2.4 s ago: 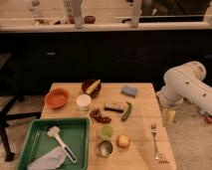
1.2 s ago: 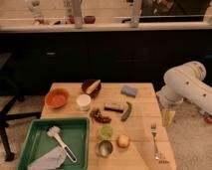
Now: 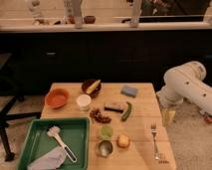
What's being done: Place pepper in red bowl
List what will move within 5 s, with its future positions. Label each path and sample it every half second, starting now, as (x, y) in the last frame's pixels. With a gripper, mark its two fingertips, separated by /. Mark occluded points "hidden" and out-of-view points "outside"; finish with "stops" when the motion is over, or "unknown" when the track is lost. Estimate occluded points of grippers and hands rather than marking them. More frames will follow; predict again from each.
robot's right gripper: (164, 124)/(157, 96) (164, 124)/(157, 96) (162, 125)/(149, 99) (156, 127)/(138, 103) (154, 127)/(135, 104) (152, 126)/(132, 105) (146, 124)/(125, 107) (145, 123)/(123, 108) (145, 123)/(124, 108) (145, 123)/(124, 110) (146, 125)/(124, 112)

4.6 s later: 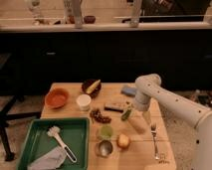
green pepper: (127, 112) (127, 112) (127, 112) (127, 112) (130, 113) (132, 114) (134, 114) (129, 112) (123, 110) (109, 105) (106, 103)
robot's right gripper: (146, 124)/(124, 111) (146, 125)/(124, 113) (146, 126)/(124, 114) (145, 126)/(123, 114) (139, 124)/(126, 117) (135, 120)/(132, 119) (133, 117)/(132, 116) (129, 115)/(128, 114) (119, 113)/(118, 112) (107, 108)/(106, 107) (102, 104)/(101, 103)

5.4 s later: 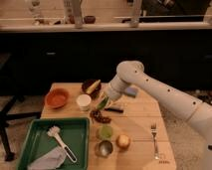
green pepper: (104, 102) (103, 99) (96, 95) (89, 93) (83, 91) (79, 91) (77, 90) (72, 92) (71, 95) (70, 96) (69, 95)
robot's right gripper: (102, 104)/(101, 103) (101, 102)/(100, 101) (95, 98)/(94, 97) (88, 96)/(87, 95) (82, 95)/(81, 94) (78, 95)/(77, 94) (76, 94)/(75, 94) (71, 95)/(70, 94) (70, 98)/(69, 98) (68, 99)/(67, 99) (67, 99)/(66, 99)

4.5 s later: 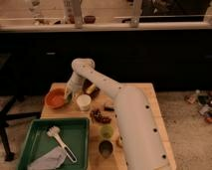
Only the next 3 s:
green pepper: (70, 96) (69, 95) (66, 94) (62, 93) (59, 94) stops
robot's right gripper: (68, 99)/(67, 99) (67, 99)/(66, 99) (66, 98)/(64, 97) (59, 95)/(58, 95) (58, 97)/(56, 97) (61, 98)/(53, 96) (66, 100)/(48, 94)

